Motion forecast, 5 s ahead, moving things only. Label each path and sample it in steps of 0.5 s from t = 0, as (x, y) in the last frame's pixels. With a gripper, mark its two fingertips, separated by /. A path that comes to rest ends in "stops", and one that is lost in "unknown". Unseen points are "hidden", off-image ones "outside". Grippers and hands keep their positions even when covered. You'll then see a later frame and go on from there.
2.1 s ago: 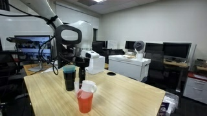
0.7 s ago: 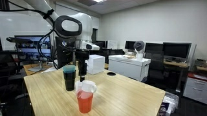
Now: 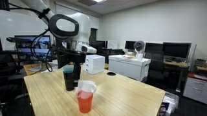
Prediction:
white plastic mug: (81, 88) (81, 88) (81, 88) (81, 89) (80, 89) (78, 89) (78, 83) (77, 72) (78, 59) (77, 56) (71, 58)
gripper: (75, 87)/(76, 80) (75, 88)/(77, 82) (75, 90)/(78, 83) (74, 95)/(78, 88) (76, 96)/(77, 93) (78, 92)/(78, 91) (77, 84)/(77, 84) (77, 74)/(77, 73) (80, 59)/(80, 59) (78, 56)/(78, 56) (72, 59)/(72, 59)

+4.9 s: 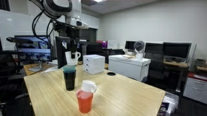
white plastic mug: (72, 58) (66, 59) (67, 61) (68, 60) (70, 60) (72, 60) (72, 62) (73, 64) stops
gripper: (73, 58)/(73, 58) (67, 59)/(67, 59) (68, 61)/(68, 61) (69, 61)/(69, 61) (71, 61)/(71, 60) (73, 59)/(73, 59) (73, 63)/(73, 62) (74, 66)/(74, 66) (74, 68)/(72, 66) (75, 64)/(72, 61) (78, 56)/(74, 53)

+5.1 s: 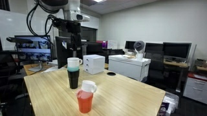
gripper: (79, 54)/(75, 51) (83, 56)/(82, 53) (85, 67)/(85, 61) (85, 76)/(86, 69) (84, 82)/(87, 74) (85, 86)/(89, 77) (83, 91)/(89, 81) (80, 98)/(87, 87) (78, 104)/(85, 93) (86, 98)/(93, 87) (81, 104)/(90, 92)

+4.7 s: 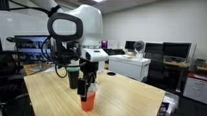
red plastic cup: (88, 101) (89, 102) (92, 104) (91, 104) (90, 102) (89, 102) (90, 101) (90, 92) (90, 79) (91, 64) (87, 56)
pink plastic mug: (87, 96) (88, 96) (91, 98) (91, 98) (89, 96) (88, 96) (89, 95) (89, 86) (89, 73) (90, 58) (86, 51)
white plastic mug: (91, 87) (92, 88) (95, 89) (95, 89) (92, 88) (92, 89) (92, 88) (92, 79) (92, 66) (93, 52) (88, 44)
gripper: (85, 100)/(92, 89) (84, 104)/(91, 92) (91, 101)/(95, 95) (87, 101)/(93, 92) (83, 105)/(92, 92) (85, 104)/(91, 95) (88, 101)/(90, 97) (87, 91)/(89, 89) (88, 81)/(89, 80) (91, 60)/(91, 60) (90, 45)/(90, 44)

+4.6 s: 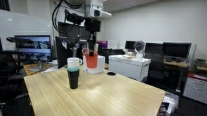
red plastic cup: (92, 61) (86, 55) (80, 50) (74, 47) (71, 50) (71, 52) (72, 53) (73, 56) (73, 60) (73, 62) (73, 62)
pink plastic mug: (91, 55) (85, 50) (79, 44) (73, 41) (70, 44) (70, 45) (72, 47) (72, 50) (72, 54) (72, 57) (72, 56)
white plastic mug: (93, 49) (87, 43) (82, 38) (76, 35) (74, 38) (74, 40) (75, 41) (75, 45) (75, 49) (75, 51) (75, 51)
gripper: (91, 56)/(92, 55) (88, 43)/(88, 43) (82, 42)/(82, 42) (76, 42)/(76, 42) (73, 46)/(73, 46) (73, 47)/(73, 46) (75, 48)/(75, 47) (75, 51)/(75, 51) (75, 57)/(74, 56) (77, 58)/(75, 56) (78, 54)/(74, 51)

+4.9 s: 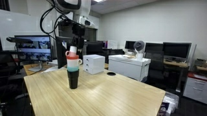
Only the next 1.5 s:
gripper: (78, 55)/(74, 53) (78, 50)/(73, 48) (72, 46)/(67, 45) (71, 48)/(64, 49)

